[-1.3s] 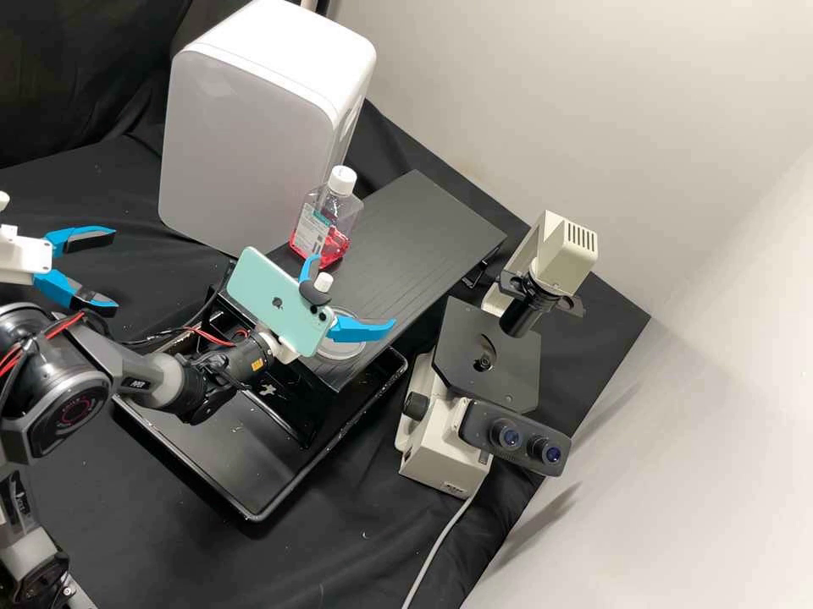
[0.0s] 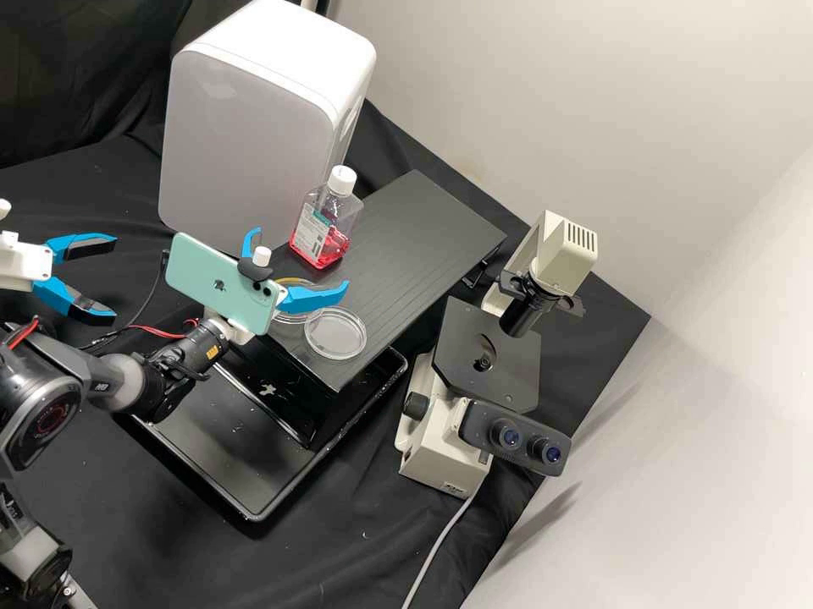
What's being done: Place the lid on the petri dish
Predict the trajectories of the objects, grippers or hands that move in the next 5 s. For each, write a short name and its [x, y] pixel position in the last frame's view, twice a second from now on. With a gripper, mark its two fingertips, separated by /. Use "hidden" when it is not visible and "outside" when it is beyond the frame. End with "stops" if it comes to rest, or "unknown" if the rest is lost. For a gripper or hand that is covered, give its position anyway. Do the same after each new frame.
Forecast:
clear petri dish lid: [293, 302] [293, 302] [293, 302] [293, 302] [293, 302] [293, 301] [294, 301] [297, 303] [309, 313] [325, 326] [332, 328]
right gripper: [259, 228]/[349, 282] [251, 256]/[338, 307] [253, 261]/[340, 313] [253, 260]/[341, 312] [255, 259]/[342, 311] [266, 262]/[338, 306] [274, 264]/[337, 304] [278, 265]/[339, 307] [292, 274]/[350, 321] [309, 286]/[364, 337] [311, 289]/[367, 340]

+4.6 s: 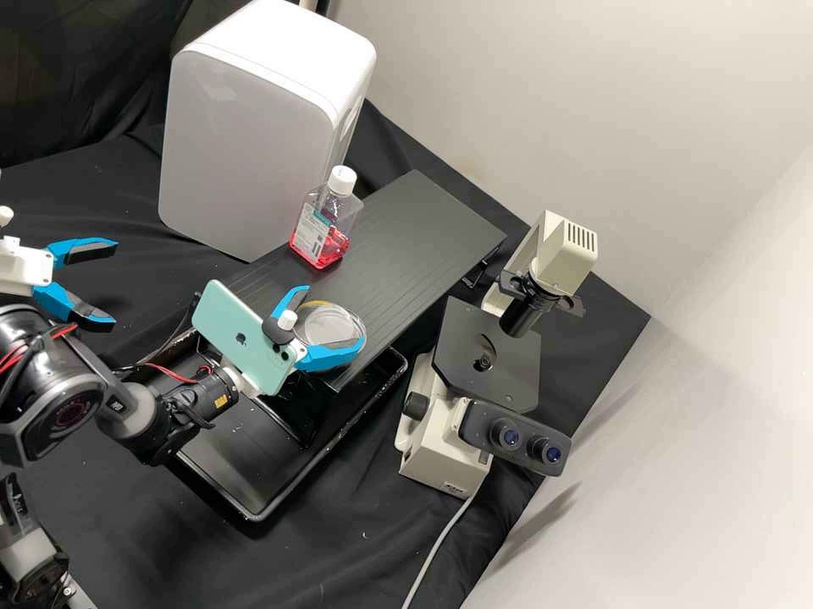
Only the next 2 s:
clear petri dish lid: [328, 327] [333, 329] [342, 336] stops
right gripper: [309, 288]/[365, 339] [311, 289]/[368, 340] [330, 298]/[382, 354] stops

